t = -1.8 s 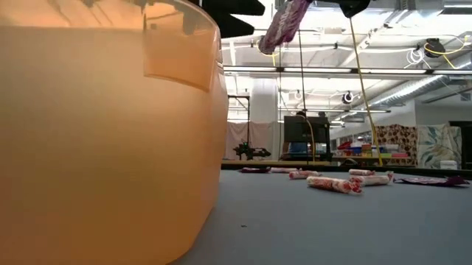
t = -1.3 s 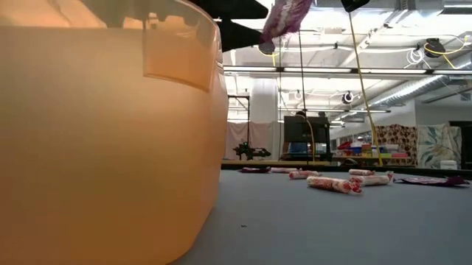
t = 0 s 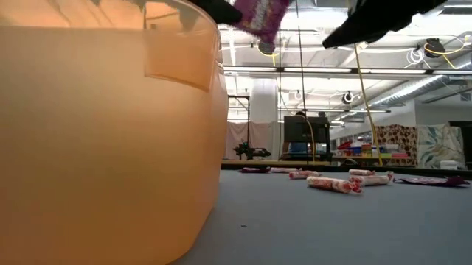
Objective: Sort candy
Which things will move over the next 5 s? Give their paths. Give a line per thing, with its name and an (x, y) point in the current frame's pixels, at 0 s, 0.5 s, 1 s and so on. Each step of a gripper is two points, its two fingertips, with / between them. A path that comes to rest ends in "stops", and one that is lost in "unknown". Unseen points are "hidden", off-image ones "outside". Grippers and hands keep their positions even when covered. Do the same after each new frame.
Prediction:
purple Skittles packet: (263, 11) (244, 1) (243, 4) (237, 27) (238, 22) (225, 32) hidden hidden hidden hidden hidden
robot's left gripper: (239, 11)/(239, 11) outside outside (217, 26)/(217, 26) (217, 17)/(217, 17) (187, 28)/(187, 27) outside outside outside outside outside
robot's right gripper: (326, 44)/(324, 46) (337, 67)/(335, 68) (339, 87)/(336, 86) (336, 86)/(334, 85) (331, 80)/(329, 80) (332, 81)/(330, 81) (332, 81)/(330, 81) (332, 81)/(330, 81) (332, 81)/(330, 81) (330, 79)/(328, 79) (384, 106)/(379, 109)

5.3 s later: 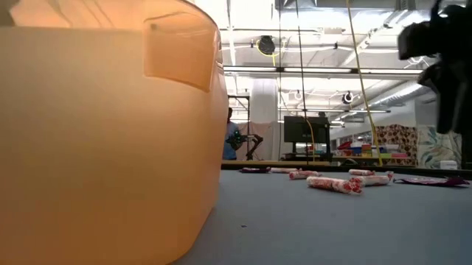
purple Skittles packet: (432, 181) (432, 181) (432, 181) (435, 181) (428, 170) (411, 136) (376, 77) (344, 29) (331, 16) (317, 17) (274, 12)
robot's left gripper: (5, 6)/outside (108, 5)/outside (151, 31)/(151, 27) (171, 26)/(170, 22) (212, 4)/outside (230, 5)/(231, 0) (262, 20)/(267, 12) (292, 33)/(303, 27) (309, 20)/(314, 15) (305, 15)/(306, 14) (261, 12)/(261, 12)
robot's right gripper: (462, 134)/(445, 134) (464, 146)/(446, 140) (465, 178)/(451, 171) (463, 191)/(455, 186) (451, 176)/(451, 176) (422, 103)/(422, 103) (390, 47)/(390, 47) outside outside outside (377, 43)/(370, 47)

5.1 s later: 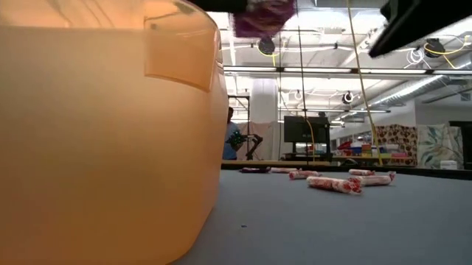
purple Skittles packet: (264, 10) hidden (193, 0) (194, 0) (195, 0) (197, 0) (200, 0) hidden hidden hidden hidden
robot's left gripper: (244, 2)/(245, 1) outside outside outside outside outside outside (157, 36)/(157, 36) (88, 65)/(88, 64) (3, 27)/(1, 25) outside
robot's right gripper: (379, 55)/(371, 58) (372, 58)/(363, 59) (369, 53)/(360, 54) (369, 53)/(361, 54) (369, 53)/(360, 54) (368, 53)/(360, 54) (366, 53)/(359, 53) (350, 61)/(345, 61) (343, 67)/(340, 67) stops

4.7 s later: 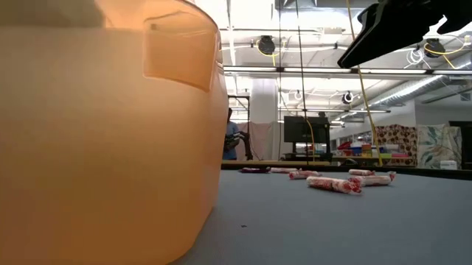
purple Skittles packet: (254, 170) (254, 170) (254, 170) (254, 170) (254, 170) (254, 170) (254, 170) (256, 170) (256, 163) (259, 134) (268, 93)
robot's left gripper: outside outside outside outside outside (205, 59)/(210, 57) (201, 67)/(205, 67) (203, 67)/(208, 68) (205, 68)/(209, 68) (209, 72)/(211, 70) (231, 77)/(236, 76)
robot's right gripper: (343, 66)/(339, 66) (348, 77)/(343, 76) (340, 74)/(337, 75) (321, 83)/(321, 83) (300, 95)/(303, 93) (269, 139)/(271, 138) (265, 168)/(266, 164) (267, 172)/(267, 170) (268, 165)/(268, 165) (270, 119)/(270, 119) (286, 75)/(286, 75)

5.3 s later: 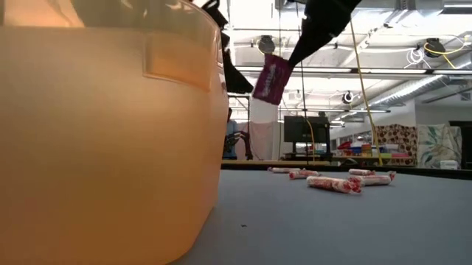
purple Skittles packet: (273, 79) (279, 74) (278, 75) (277, 76) (269, 66) (258, 54) (244, 24) hidden (232, 1) hidden hidden
robot's left gripper: (244, 87)/(250, 85) (259, 91)/(267, 86) (258, 87)/(266, 84) (262, 84)/(264, 84) (263, 84)/(263, 84) (253, 67)/(253, 66) outside outside outside outside outside
robot's right gripper: (289, 65)/(289, 65) (291, 60)/(291, 60) (291, 61)/(291, 61) (291, 61)/(291, 61) (299, 62)/(299, 62) (344, 71)/(343, 73) (356, 98)/(353, 95) (347, 95)/(345, 93) (344, 94)/(343, 91) (345, 94)/(343, 91) (338, 89)/(337, 88)

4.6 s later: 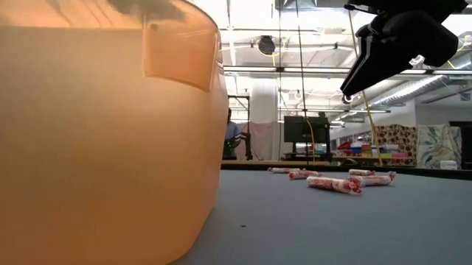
robot's left gripper: outside outside outside outside outside outside (213, 20)/(211, 15) (236, 19)/(236, 14) (238, 14)/(237, 7) outside outside
robot's right gripper: (345, 94)/(343, 91) (337, 88)/(337, 88) (335, 98)/(333, 101) (372, 81)/(366, 88) (423, 88)/(413, 94) outside outside outside outside outside outside

